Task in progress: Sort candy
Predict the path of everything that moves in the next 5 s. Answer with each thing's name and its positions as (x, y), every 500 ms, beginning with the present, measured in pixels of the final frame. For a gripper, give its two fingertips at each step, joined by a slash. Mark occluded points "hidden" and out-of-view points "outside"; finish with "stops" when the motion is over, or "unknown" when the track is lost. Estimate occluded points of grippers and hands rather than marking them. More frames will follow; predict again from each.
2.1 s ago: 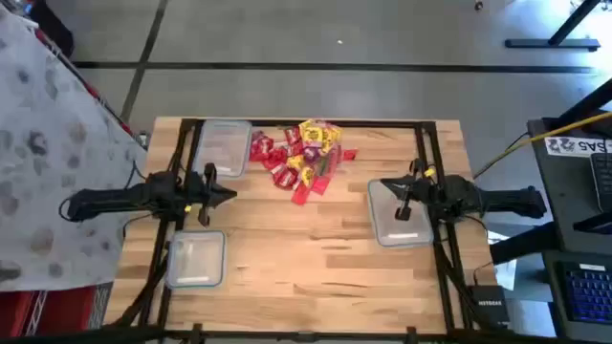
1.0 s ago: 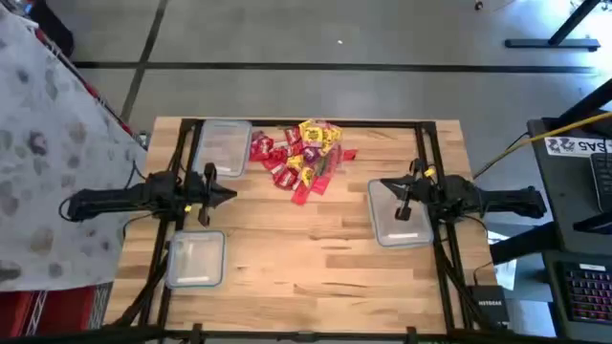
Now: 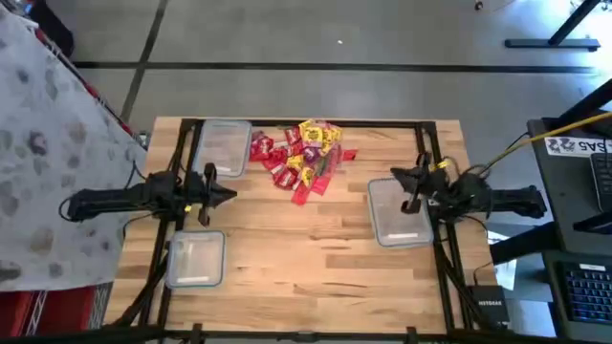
clear plastic container with blue-rimmed lid: (400, 212) (400, 212) (400, 212) (400, 212) (400, 212) (400, 212) (381, 207) (361, 203) (343, 207) (326, 224) (309, 241)
left gripper: (237, 195)/(237, 193) (239, 195)/(239, 193) (239, 196)/(239, 194) (240, 196)/(240, 194) (239, 196)/(239, 194) (239, 196)/(239, 194) (239, 196)/(239, 194) (239, 196)/(239, 194) (238, 194)/(238, 192) (236, 188)/(236, 186) (234, 183)/(234, 181)
right gripper: (390, 168)/(390, 170) (371, 168)/(371, 170) (316, 169)/(316, 173) (312, 151)/(312, 158) (338, 166)/(338, 174) (351, 182)/(352, 188) (347, 185)/(348, 192) (342, 188)/(345, 195) (339, 192)/(342, 199) (339, 197)/(342, 204) (338, 203)/(342, 209)

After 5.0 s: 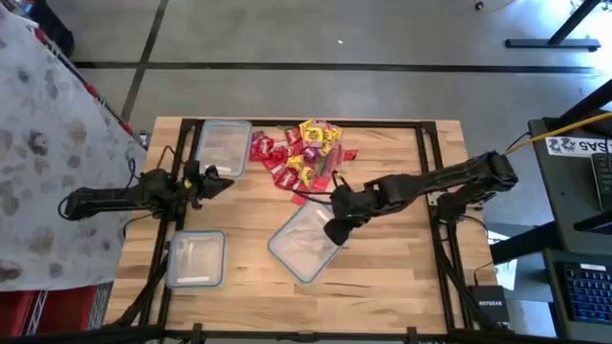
clear plastic container with blue-rimmed lid: (309, 241) (309, 241) (313, 230) (317, 220) stops
left gripper: (234, 183)/(234, 181) (236, 172)/(236, 170) (247, 177)/(247, 175) (258, 183)/(258, 181) (257, 179)/(257, 177) (257, 175)/(257, 173) (256, 171)/(256, 170) (256, 165)/(256, 163) (257, 170)/(256, 168) (259, 189)/(259, 188) (259, 200)/(259, 198)
right gripper: (338, 203)/(342, 209) (318, 196)/(321, 203) (323, 174)/(322, 182) (328, 153)/(323, 161) (317, 153)/(313, 159) (305, 154)/(303, 156) (301, 154)/(299, 156) (301, 154)/(299, 156) (301, 154)/(299, 156) (301, 154)/(299, 156) (310, 174)/(304, 187)

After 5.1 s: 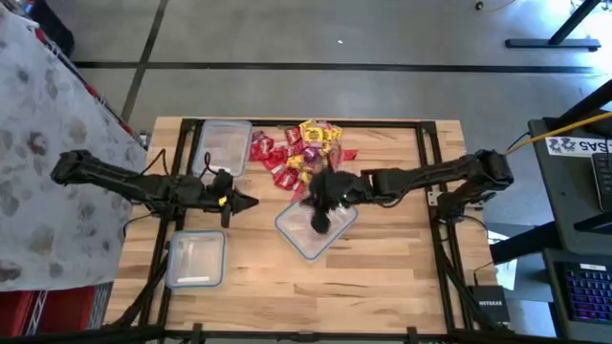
clear plastic container with blue-rimmed lid: (317, 220) (317, 220) (311, 217) (297, 211) (298, 212) (298, 212) (299, 211) (299, 217) (298, 229) stops
left gripper: (259, 203)/(259, 201) (269, 218)/(269, 216) (286, 224)/(286, 222) (315, 217)/(315, 215) (306, 212)/(306, 210) (303, 210)/(303, 208) (305, 211)/(305, 209) (304, 213)/(304, 212) (302, 219)/(302, 217) (309, 223)/(309, 221) (313, 222)/(313, 220)
right gripper: (312, 178)/(305, 193) (330, 210)/(324, 224) (337, 233)/(330, 247) (328, 244)/(319, 258) (323, 239)/(315, 247) (320, 236)/(314, 242) (321, 243)/(317, 251) (329, 238)/(326, 249) (335, 234)/(332, 247) (336, 251)/(332, 260) (344, 240)/(339, 248)

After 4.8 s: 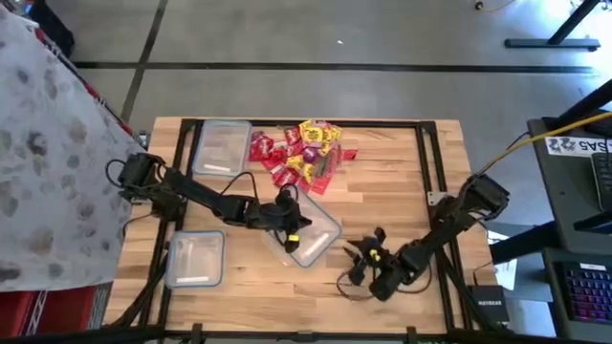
clear plastic container with blue-rimmed lid: (300, 227) (304, 226) (306, 214) (310, 213) (308, 218) (309, 217) (311, 215) (311, 230) (312, 234) stops
left gripper: (312, 223)/(312, 221) (315, 222)/(315, 220) (318, 215)/(318, 213) (321, 215)/(321, 213) (322, 220)/(322, 218) (322, 223)/(322, 221) (323, 225)/(323, 223) (320, 243)/(320, 241) (320, 248)/(320, 246) stops
right gripper: (347, 241)/(343, 247) (338, 240)/(334, 249) (330, 245)/(323, 254) (334, 250)/(331, 263) (337, 229)/(332, 242) (322, 251)/(317, 258) (341, 235)/(337, 245) (350, 228)/(346, 240) (353, 240)/(348, 249) (348, 248)/(341, 257) (341, 245)/(333, 257)

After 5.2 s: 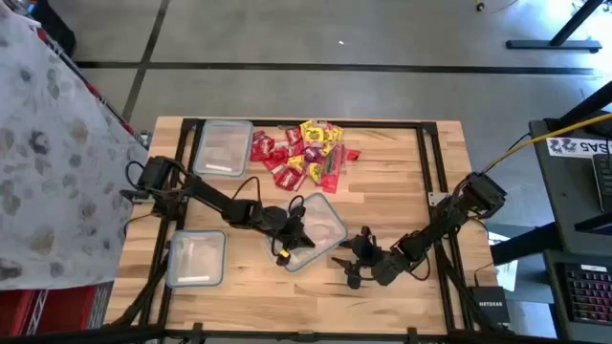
clear plastic container with blue-rimmed lid: (307, 232) (308, 223) (308, 223) (305, 227) (303, 232) (301, 231) (298, 230) (295, 228) (289, 228) (293, 228) (299, 226)
left gripper: (316, 247)/(316, 245) (320, 234)/(320, 232) (320, 233)/(320, 231) (320, 238)/(320, 236) (320, 242)/(320, 240) (317, 238)/(317, 236) (299, 231)/(299, 229) (287, 212)/(287, 211) (301, 215)/(301, 213) (304, 218)/(304, 216) (310, 217)/(310, 216)
right gripper: (338, 245)/(331, 257) (322, 269)/(325, 285) (344, 211)/(334, 226) (342, 227)/(330, 241) (339, 243)/(327, 256) (330, 260)/(327, 274) (341, 216)/(332, 229) (340, 209)/(330, 223) (340, 243)/(334, 263) (333, 250)/(330, 268) (323, 255)/(323, 271)

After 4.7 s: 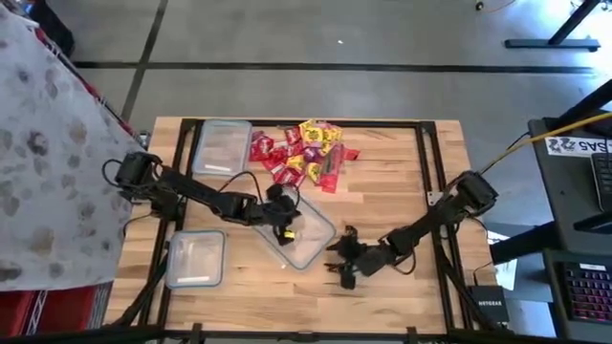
clear plastic container with blue-rimmed lid: (295, 227) (303, 225) (307, 225) (301, 228) (299, 230) (302, 226) (305, 223) (306, 223) (307, 226) stops
left gripper: (301, 215)/(301, 213) (316, 219)/(316, 217) (322, 222)/(322, 221) (316, 226)/(316, 225) (312, 226)/(312, 224) (316, 223)/(316, 221) (320, 222)/(320, 220) (321, 223)/(321, 221) (321, 227)/(321, 226) stops
right gripper: (325, 248)/(324, 265) (322, 259)/(322, 275) (320, 264)/(318, 278) (329, 253)/(323, 266) (333, 250)/(326, 264) (330, 252)/(321, 264) (326, 254)/(317, 266) (327, 255)/(318, 266) (318, 269)/(315, 283) (311, 282)/(314, 299) (311, 274)/(314, 290)

